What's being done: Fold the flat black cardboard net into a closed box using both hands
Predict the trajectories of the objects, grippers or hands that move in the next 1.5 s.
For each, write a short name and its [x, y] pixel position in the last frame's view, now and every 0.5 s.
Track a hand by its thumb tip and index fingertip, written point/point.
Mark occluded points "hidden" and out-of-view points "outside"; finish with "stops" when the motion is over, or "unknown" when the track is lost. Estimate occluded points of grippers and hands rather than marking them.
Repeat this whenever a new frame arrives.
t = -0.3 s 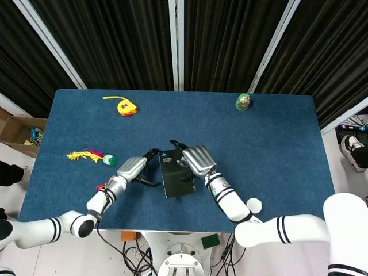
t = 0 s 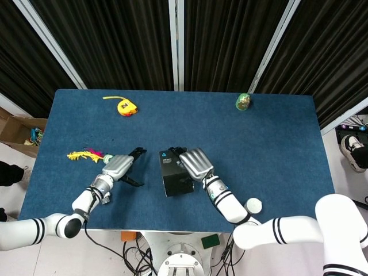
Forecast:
black cardboard box: [177, 172] [175, 163] [174, 163] [177, 164]
left robot hand: [143, 185]/[146, 151] [137, 175]/[139, 139] [130, 172]/[132, 135] [86, 174]/[89, 135]
right robot hand: [181, 181]/[170, 149] [176, 175]/[171, 160] [177, 175]/[171, 164] [224, 159]/[213, 132]

